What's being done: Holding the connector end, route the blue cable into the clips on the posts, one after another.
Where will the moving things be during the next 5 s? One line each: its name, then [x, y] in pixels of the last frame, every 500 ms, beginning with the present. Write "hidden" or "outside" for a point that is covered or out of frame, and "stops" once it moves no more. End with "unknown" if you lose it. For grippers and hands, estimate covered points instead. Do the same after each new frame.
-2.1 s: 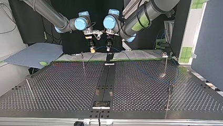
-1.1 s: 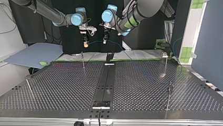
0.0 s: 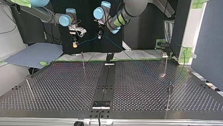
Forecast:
blue cable: [135, 62] [134, 64] [133, 63] [133, 63] [133, 64] [133, 65] [132, 65] stops
robot's left gripper: [99, 38] [94, 42] [93, 44] [92, 45] [89, 49] [88, 50] [90, 50] [91, 51] stops
robot's right gripper: [76, 45] [75, 45] [75, 45] [75, 46] [74, 46] [74, 46] [74, 47] [73, 46] [71, 47] [70, 50] [69, 51]

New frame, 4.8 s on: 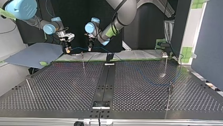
robot's left gripper: [90, 50] [88, 54] [87, 54] [86, 51] [86, 51] [86, 50] [86, 53] [86, 53] [86, 54] [88, 55] [87, 57]
robot's right gripper: [69, 50] [69, 52] [68, 53] [68, 53] [70, 52] [70, 52] [71, 52] [71, 53] [70, 55] [70, 56] [70, 57]

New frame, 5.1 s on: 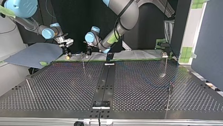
blue cable: [130, 65] [130, 65] [130, 67] [129, 69] [129, 71] [129, 69] [128, 66] [128, 64] stops
robot's left gripper: [87, 57] [87, 58] [88, 61] [90, 63] [90, 63] [91, 60] [88, 58] [89, 53] [90, 48] [85, 49] [85, 49]
robot's right gripper: [69, 57] [69, 56] [68, 59] stops

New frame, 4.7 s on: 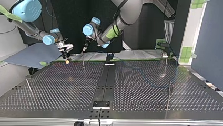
robot's left gripper: [85, 49] [85, 50] [86, 50] [85, 50] [86, 54] [92, 53] [93, 53] [96, 50] [100, 45] [103, 40] [108, 37]
robot's right gripper: [69, 61] [69, 61] [69, 60] [69, 60] [69, 60] [69, 60] [70, 60] [70, 60] [69, 60] [67, 60] [64, 63]

